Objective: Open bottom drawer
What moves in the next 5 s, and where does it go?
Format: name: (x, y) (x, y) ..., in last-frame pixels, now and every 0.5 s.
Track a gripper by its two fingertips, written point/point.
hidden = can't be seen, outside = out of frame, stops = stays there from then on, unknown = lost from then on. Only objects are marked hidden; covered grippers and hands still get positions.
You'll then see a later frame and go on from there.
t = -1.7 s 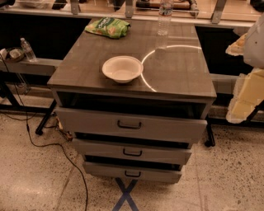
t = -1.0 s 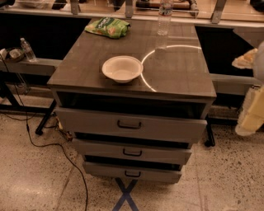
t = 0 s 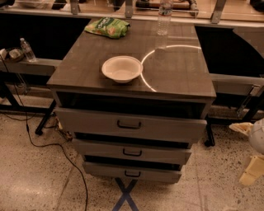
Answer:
robot gripper with yellow fingers: (230, 126)/(242, 183) (229, 128)/(239, 185) (222, 140)/(226, 195) (210, 155)/(208, 205) (195, 167)/(189, 209) (190, 176)/(186, 209) (186, 179)/(183, 209) (181, 183)/(177, 209) (168, 183)/(161, 209) (166, 187)/(160, 209) (165, 183)/(157, 208)

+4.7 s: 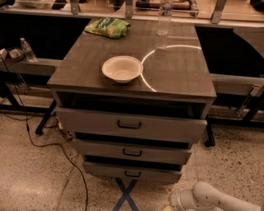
gray drawer with black handle: (132, 170) (132, 170) (132, 170) (132, 170) (132, 170) (132, 170) (132, 170) (132, 170) (132, 172) (131, 174) (131, 175)
robot gripper with yellow fingers: (166, 188)/(159, 209) (164, 181)/(155, 207) (162, 174)/(151, 202) (161, 168)/(149, 198) (160, 164)/(148, 194) (159, 163)/(147, 193) (157, 163)/(147, 194) (155, 165)/(147, 188) (152, 170)/(149, 182) (151, 176)/(149, 183) (151, 177)/(149, 185)

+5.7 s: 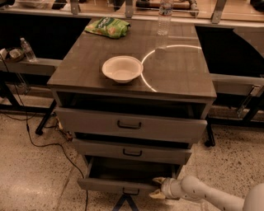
robot gripper with yellow fingers: (153, 180)/(149, 195) (159, 182)/(156, 209) (160, 187)/(157, 209) (159, 189)/(157, 209) (157, 183)/(155, 209) (155, 180)/(153, 205) (153, 183)/(151, 188) (153, 180)/(152, 183) (152, 181)/(152, 183) (151, 183)/(151, 186) (151, 186)/(150, 188)

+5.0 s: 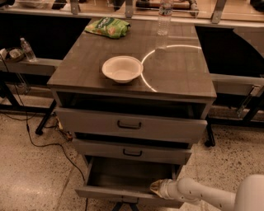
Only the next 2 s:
gray drawer with black handle: (130, 183) (130, 185) (129, 188) (129, 190) (129, 190)
robot gripper with yellow fingers: (151, 186)/(150, 188) (154, 193)/(154, 195) (153, 199)/(153, 202) (152, 205)/(152, 208) (154, 204)/(153, 207)

